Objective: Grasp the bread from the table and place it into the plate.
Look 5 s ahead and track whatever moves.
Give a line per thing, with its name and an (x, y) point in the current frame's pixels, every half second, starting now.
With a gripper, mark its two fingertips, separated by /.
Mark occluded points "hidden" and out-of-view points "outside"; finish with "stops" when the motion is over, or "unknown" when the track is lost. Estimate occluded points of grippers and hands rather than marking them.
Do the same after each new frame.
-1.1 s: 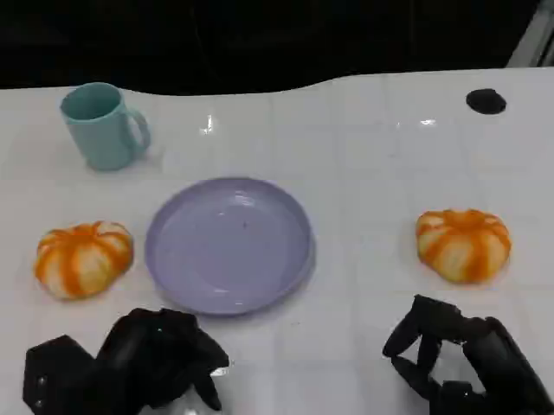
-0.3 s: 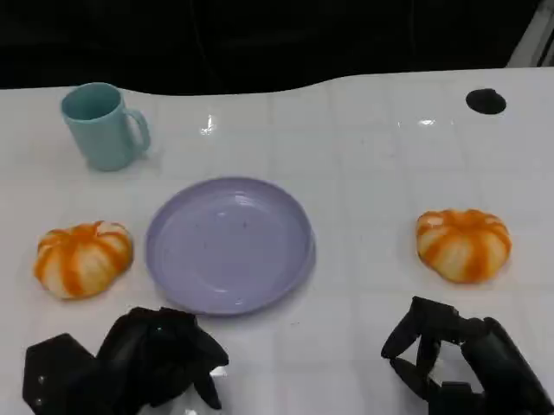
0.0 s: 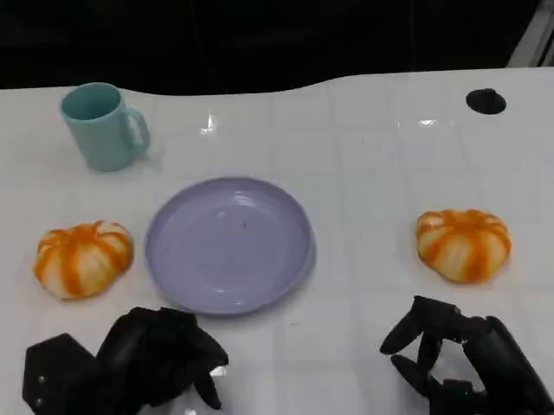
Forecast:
orange striped bread: (463, 245) (463, 245) (463, 245) (463, 245) (463, 245) (463, 244) (462, 242) (462, 240) (457, 235) (413, 206) (332, 202)
left gripper: (219, 408)/(228, 362) (220, 409)/(228, 363) (220, 410)/(228, 364) (220, 412)/(228, 365) (220, 413)/(228, 368) (222, 413)/(230, 371) (222, 413)/(231, 370) (223, 413)/(231, 369) (224, 413)/(233, 370) (228, 413)/(237, 370) (232, 413)/(242, 372)
right gripper: (392, 357)/(381, 350) (406, 331)/(387, 290) (425, 312)/(408, 240) (442, 301)/(427, 210) (443, 291)/(426, 204) (451, 282)/(432, 199) (453, 280)/(435, 206) (455, 279)/(438, 215) (452, 273)/(437, 227) (411, 248)/(397, 204) (335, 246)/(317, 203)

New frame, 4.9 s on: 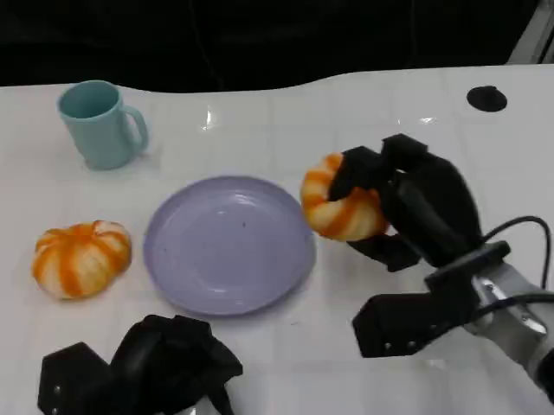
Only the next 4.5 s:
orange striped bread: (345, 198) (280, 219) (241, 221) (224, 237) (217, 263) stops
right gripper: (347, 242)/(330, 199) (288, 261)/(264, 220) (251, 264)/(224, 222) (241, 270)/(201, 208) (232, 277)/(192, 197) (264, 283)/(232, 219) (323, 303)/(298, 276) (382, 326)/(363, 327) (407, 350)/(389, 350) (406, 354)/(388, 354)

